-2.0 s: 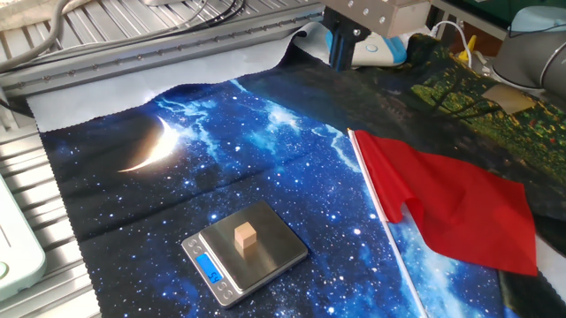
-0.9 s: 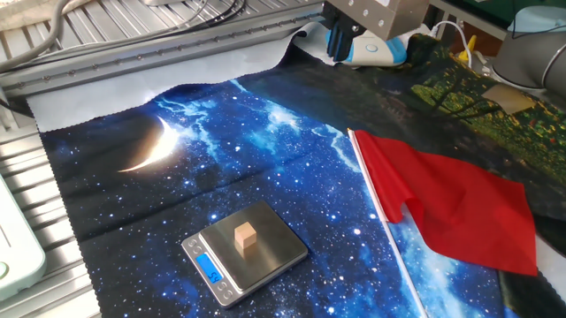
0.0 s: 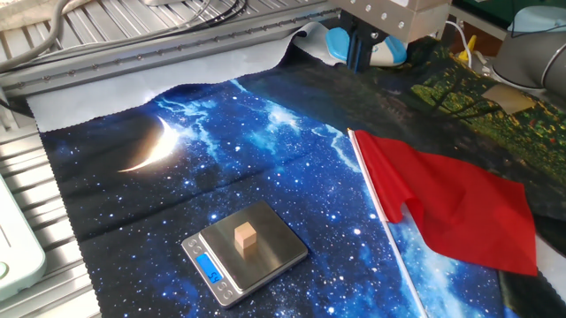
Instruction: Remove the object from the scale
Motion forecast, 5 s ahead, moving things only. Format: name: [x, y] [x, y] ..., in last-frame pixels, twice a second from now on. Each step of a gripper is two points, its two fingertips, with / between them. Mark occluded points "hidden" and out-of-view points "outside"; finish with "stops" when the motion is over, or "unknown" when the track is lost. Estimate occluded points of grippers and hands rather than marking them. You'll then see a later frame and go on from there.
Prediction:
gripper: [351, 68]/[358, 72] [353, 72]/[360, 75] [351, 73]/[358, 77] [352, 76]/[359, 80] [353, 78]/[360, 81] [352, 78]/[359, 81] [352, 78]/[359, 81] [346, 83]/[353, 86] [314, 107]/[320, 112] [281, 132]/[287, 137] [262, 155]/[269, 162]

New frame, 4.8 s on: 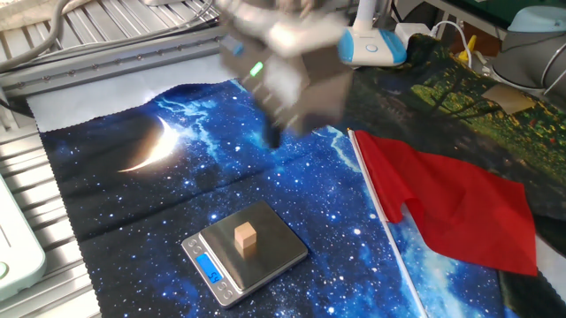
gripper: [268, 142]/[274, 148] [253, 175]/[262, 184] [238, 207]/[250, 220] [224, 214]/[252, 243] [227, 211]/[258, 242] [240, 217]/[256, 236] [245, 221]/[256, 236] [242, 222]/[259, 242] [237, 221]/[259, 245] [233, 220]/[256, 244] [229, 221]/[251, 246]

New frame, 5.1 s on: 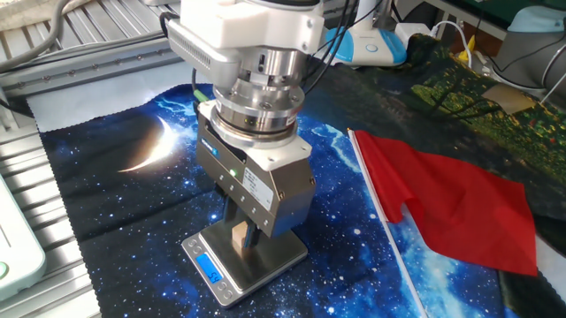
small wooden cube: [243, 234] [243, 234] [240, 231] [239, 230] [238, 222] [233, 207] [224, 183] [214, 160] [235, 147] [256, 133] [262, 131]
gripper: [228, 222]/[250, 246] [227, 224]/[249, 249] [230, 224]/[243, 242] [231, 224]/[241, 240] [231, 217]/[240, 233] [227, 202]/[237, 218] [218, 179]/[228, 194] [208, 156]/[218, 170] [229, 144]/[239, 156] [251, 131]/[261, 142] [255, 129]/[265, 139]

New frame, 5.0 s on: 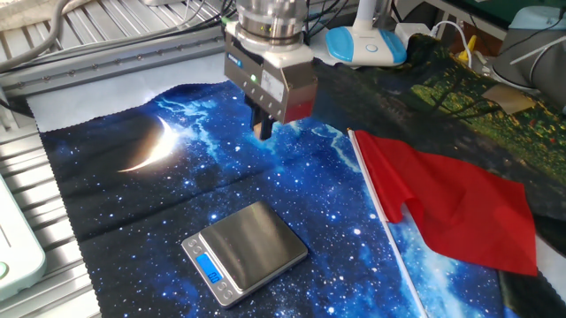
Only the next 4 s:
small wooden cube: [262, 131] [256, 140] [255, 145] [255, 148] [256, 153] stops
gripper: [255, 129]/[265, 139] [250, 139]/[260, 149] [248, 144]/[259, 154] [248, 147]/[258, 157] [248, 146]/[260, 157] [246, 144]/[265, 158] [244, 135]/[265, 151] [241, 129]/[262, 145] [253, 137]/[267, 150]

